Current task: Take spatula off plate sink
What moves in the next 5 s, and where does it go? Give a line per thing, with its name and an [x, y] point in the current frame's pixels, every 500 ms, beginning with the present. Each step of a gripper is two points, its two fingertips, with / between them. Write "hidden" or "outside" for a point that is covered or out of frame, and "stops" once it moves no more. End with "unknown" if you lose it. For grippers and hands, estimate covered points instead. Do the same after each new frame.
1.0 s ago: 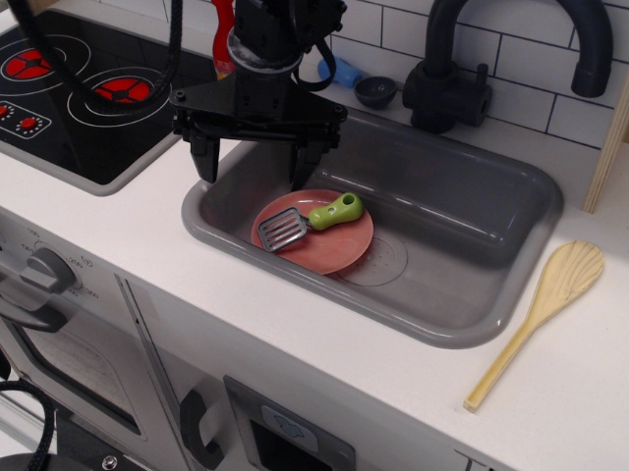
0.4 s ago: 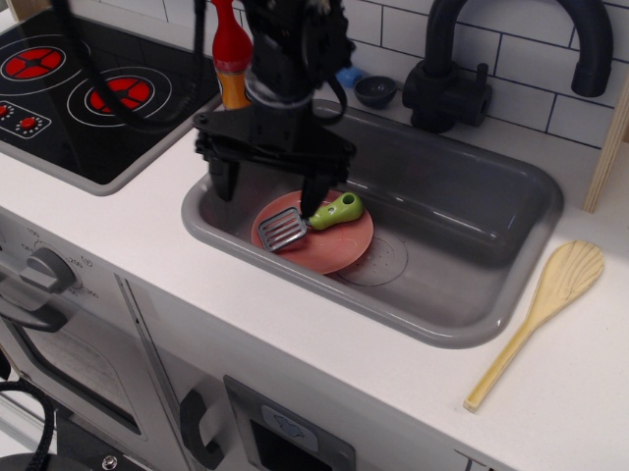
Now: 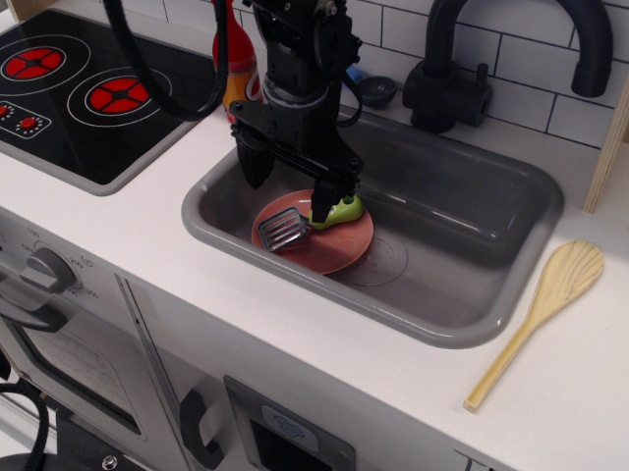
green-handled spatula: [309, 221] [309, 221] [309, 221] [308, 220] [307, 218] [305, 212] [302, 177] [382, 204] [435, 252] [425, 264] [425, 265]
black robot gripper: [255, 187]/[319, 221] [275, 182]/[315, 226] [291, 178]/[327, 222] [295, 190]/[328, 232] [306, 208]/[328, 234] [306, 203]/[324, 222] [304, 167]/[321, 185] [376, 196]/[404, 207] [421, 241]/[456, 253] [406, 240]/[461, 257] [380, 186]/[460, 208]

